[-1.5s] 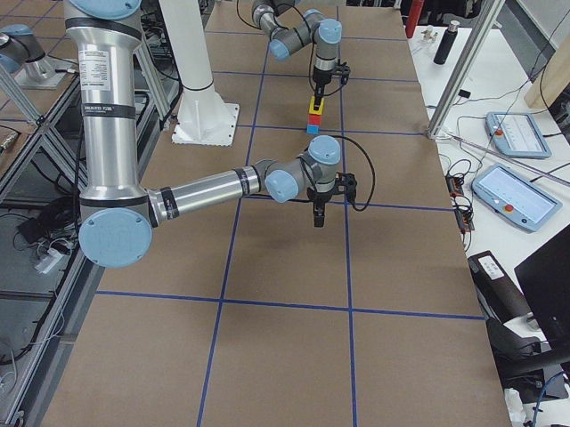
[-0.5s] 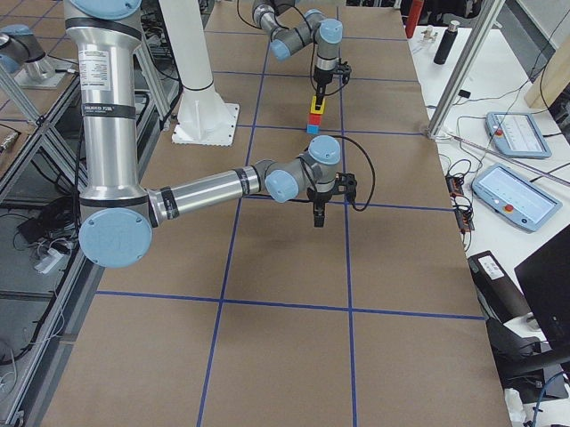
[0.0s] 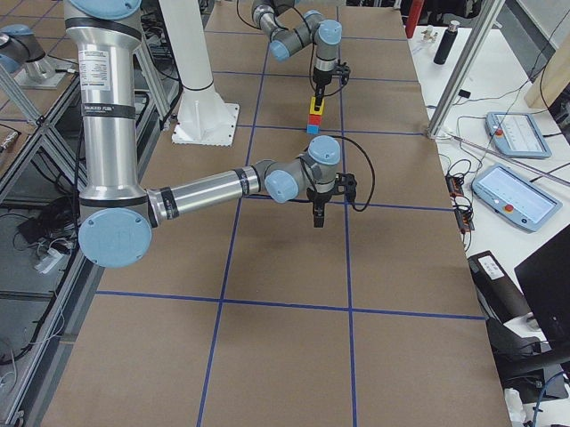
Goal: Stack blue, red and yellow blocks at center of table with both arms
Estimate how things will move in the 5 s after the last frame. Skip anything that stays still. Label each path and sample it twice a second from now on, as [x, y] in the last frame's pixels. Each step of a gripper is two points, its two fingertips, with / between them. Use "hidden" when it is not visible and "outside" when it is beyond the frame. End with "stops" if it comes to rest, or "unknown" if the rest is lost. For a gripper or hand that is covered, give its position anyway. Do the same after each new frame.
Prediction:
robot's left gripper: [318, 101]/[317, 109] [318, 102]/[317, 109] [318, 102]/[317, 109] [318, 102]/[317, 109] [318, 102]/[317, 109] [318, 102]/[317, 109] [318, 102]/[317, 110] [319, 101]/[317, 111] [320, 97]/[318, 110] [318, 73]/[316, 84] [320, 29]/[315, 40]

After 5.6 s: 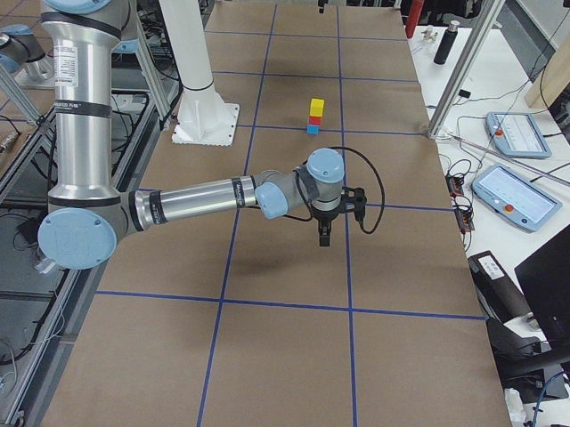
robot's left gripper: [326, 1]/[321, 10] outside outside outside outside outside stops
robot's right gripper: [324, 217]/[324, 243] [315, 230]/[315, 258] [315, 226]/[314, 254] [322, 225]/[322, 254] [323, 234]/[325, 264] [322, 241]/[325, 271] [320, 247]/[325, 276] stops

